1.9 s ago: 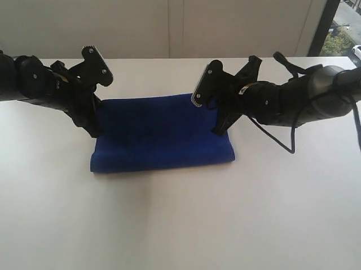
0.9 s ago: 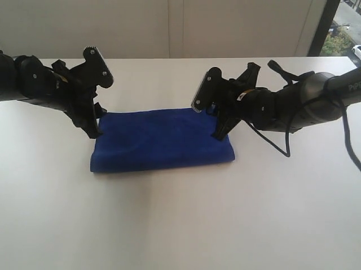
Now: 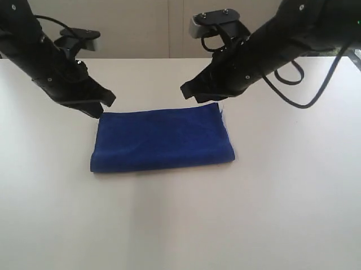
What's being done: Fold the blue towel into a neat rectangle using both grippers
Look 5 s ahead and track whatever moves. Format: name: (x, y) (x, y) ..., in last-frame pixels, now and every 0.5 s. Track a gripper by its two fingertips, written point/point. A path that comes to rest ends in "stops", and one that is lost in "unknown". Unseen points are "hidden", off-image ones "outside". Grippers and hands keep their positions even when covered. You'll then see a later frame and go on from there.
robot's left gripper: (98, 112)/(100, 113) (126, 138)/(128, 138) (135, 151)/(137, 151) (134, 154)/(135, 154) (125, 154)/(127, 154) (111, 154)/(113, 155) (108, 149)/(110, 150) (100, 161)/(102, 161) (100, 161)/(101, 161) (98, 156)/(99, 157) (100, 155)/(101, 156)
robot's right gripper: (198, 100)/(198, 99) (209, 133)/(209, 133) (209, 143)/(209, 143) (209, 146)/(209, 146) (209, 146)/(209, 146) (209, 145)/(209, 145) (210, 145)/(210, 145) (210, 145)/(210, 145) (218, 136)/(218, 136) (223, 155)/(223, 155) (221, 149)/(221, 149)

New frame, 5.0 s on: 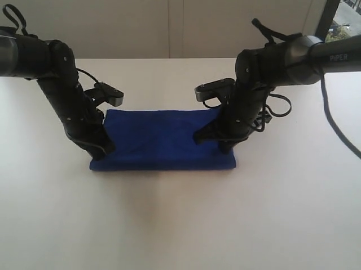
robot's left gripper: (100, 155)/(101, 156) (91, 124)/(92, 125) (28, 117)/(30, 117) outside outside outside outside outside outside outside outside
robot's right gripper: (221, 149)/(221, 149) (225, 109)/(225, 109) (276, 118)/(276, 118) (354, 80)/(354, 80) outside outside outside outside outside stops

